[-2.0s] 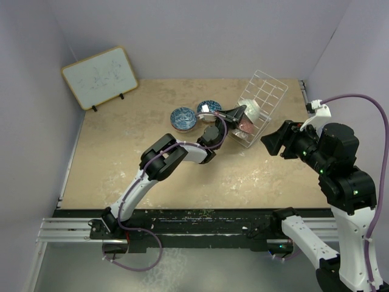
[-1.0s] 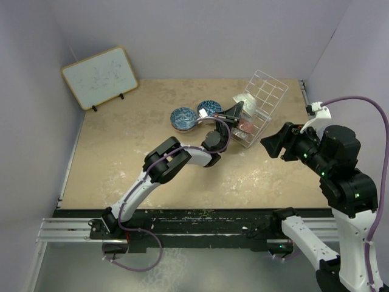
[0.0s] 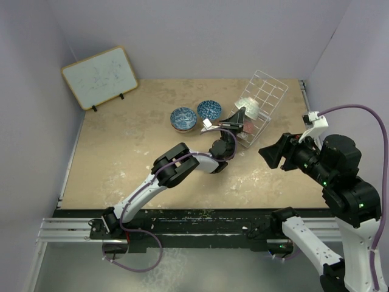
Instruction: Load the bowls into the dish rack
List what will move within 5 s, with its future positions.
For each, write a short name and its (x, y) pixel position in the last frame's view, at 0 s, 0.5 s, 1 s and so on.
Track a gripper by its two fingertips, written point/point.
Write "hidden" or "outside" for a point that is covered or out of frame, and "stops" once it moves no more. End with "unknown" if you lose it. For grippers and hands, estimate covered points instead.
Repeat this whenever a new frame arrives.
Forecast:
robot's left gripper: (242, 108)/(242, 108) (240, 109)/(240, 109) (238, 112)/(238, 111) (239, 111)/(239, 111) (241, 108)/(241, 108) (242, 106)/(243, 104) (243, 105)/(243, 105) (244, 103)/(244, 103) (243, 100)/(243, 100) (242, 104)/(242, 104) (239, 104)/(239, 104)

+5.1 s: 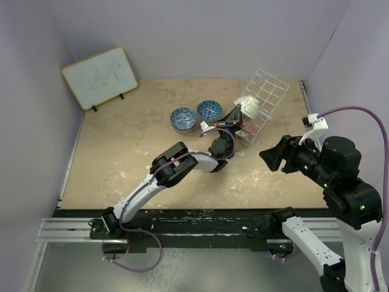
pale green patterned bowl: (246, 107) (245, 111) (244, 113) stops
robot's left gripper: (238, 105)/(238, 105) (234, 111)/(234, 111) (234, 112)/(233, 110) (233, 115)/(231, 111) (236, 115)/(235, 108) (236, 116)/(236, 106) (230, 120)/(232, 107) (223, 121)/(228, 109) (197, 104)/(211, 99) (188, 115)/(204, 120) (189, 116)/(202, 122)
robot's right gripper: (261, 151)/(275, 149) (261, 151)/(276, 149) (262, 151)/(276, 150) (262, 152)/(276, 150) (263, 152)/(277, 151) (262, 152)/(277, 151) (262, 152)/(276, 151) (261, 148)/(276, 147) (260, 137)/(275, 137) (256, 127)/(271, 128) (256, 126)/(272, 127)

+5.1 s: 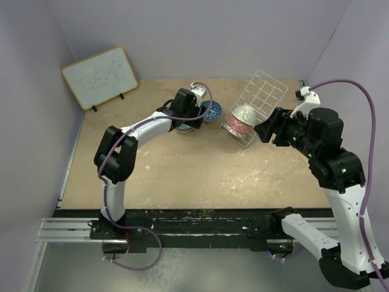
robot's left gripper: (189, 117)/(202, 122) (191, 119)/(201, 124) (190, 122)/(198, 126) (192, 124)/(195, 125) (190, 124)/(191, 125) (188, 129)/(190, 130) (193, 130)/(195, 131) (188, 129)/(199, 135) (190, 131)/(195, 135) (193, 131)/(193, 131) (192, 127)/(192, 127)

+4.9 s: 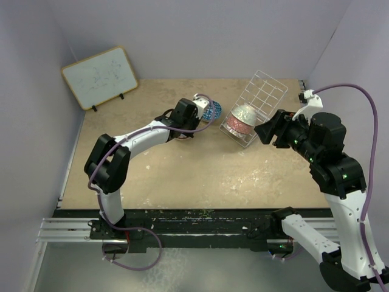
white dotted bowl with blue interior: (182, 125) (182, 120) (203, 102) (245, 100) (261, 87) (259, 92) (253, 93) (254, 99) (253, 104) (252, 107) (251, 108)
robot's left gripper: (193, 129)/(193, 129) (192, 123)/(192, 123) (208, 102)/(208, 102) (243, 98)/(243, 98) (257, 85)/(257, 85) (254, 91)/(254, 91) (247, 94)/(247, 94) (250, 98)/(250, 98) (248, 104)/(248, 104) stops
robot's right gripper: (257, 126)/(271, 127) (257, 126)/(272, 127) (263, 122)/(278, 123) (271, 120)/(287, 121) (272, 124)/(288, 125) (272, 127)/(289, 127) (274, 132)/(290, 132) (273, 135)/(290, 134) (273, 137)/(290, 136) stops

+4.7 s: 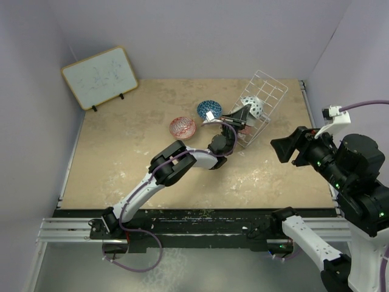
robot's left gripper: (248, 105)/(248, 105) (250, 106)/(250, 105) (251, 108)/(252, 105) (249, 111)/(253, 98) (244, 120)/(250, 106) (221, 111)/(232, 103) (190, 126)/(208, 127) (183, 135)/(197, 139) (185, 132)/(194, 136) (188, 134)/(188, 134) (196, 130)/(196, 130)
robot's right gripper: (272, 138)/(289, 137) (271, 139)/(287, 139) (270, 140)/(287, 139) (271, 140)/(288, 139) (271, 139)/(287, 138) (271, 138)/(288, 138) (275, 129)/(292, 129) (271, 125)/(287, 126) (267, 124)/(284, 125) stops

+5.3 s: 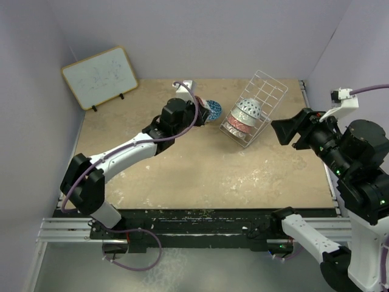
white bowl with red patterned interior: (198, 111) (225, 96) (257, 82) (259, 86) (259, 93) (258, 95) (256, 98) (255, 100) (255, 101) (256, 99) (257, 98)
robot's left gripper: (208, 110)/(208, 110) (229, 90)/(229, 90) (256, 77)/(256, 77) (259, 84)/(259, 84) (259, 87)/(259, 87) (257, 88)/(257, 88) (255, 94)/(255, 94) (254, 94)/(254, 94) (254, 95)/(254, 95) (256, 93)/(256, 93) (257, 92)/(257, 92)
robot's right gripper: (273, 119)/(290, 119) (278, 118)/(295, 118) (280, 119)/(297, 118) (282, 121)/(300, 121) (281, 123)/(299, 122) (280, 123)/(298, 123) (278, 125)/(296, 124) (278, 126)/(296, 125) stops

